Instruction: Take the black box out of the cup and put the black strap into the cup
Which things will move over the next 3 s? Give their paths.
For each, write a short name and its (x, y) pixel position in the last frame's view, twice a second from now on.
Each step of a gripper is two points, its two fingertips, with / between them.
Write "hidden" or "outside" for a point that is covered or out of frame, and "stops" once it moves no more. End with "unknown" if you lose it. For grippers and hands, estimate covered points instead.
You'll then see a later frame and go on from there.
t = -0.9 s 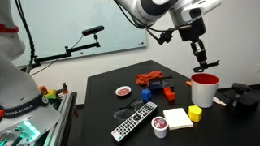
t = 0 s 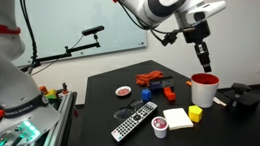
gripper: (209, 72)/(208, 69) (209, 71)/(207, 64) (200, 55)/(198, 49) (177, 52)/(172, 45) (163, 57)/(156, 49) (160, 57)/(153, 50) (159, 58)/(151, 51)

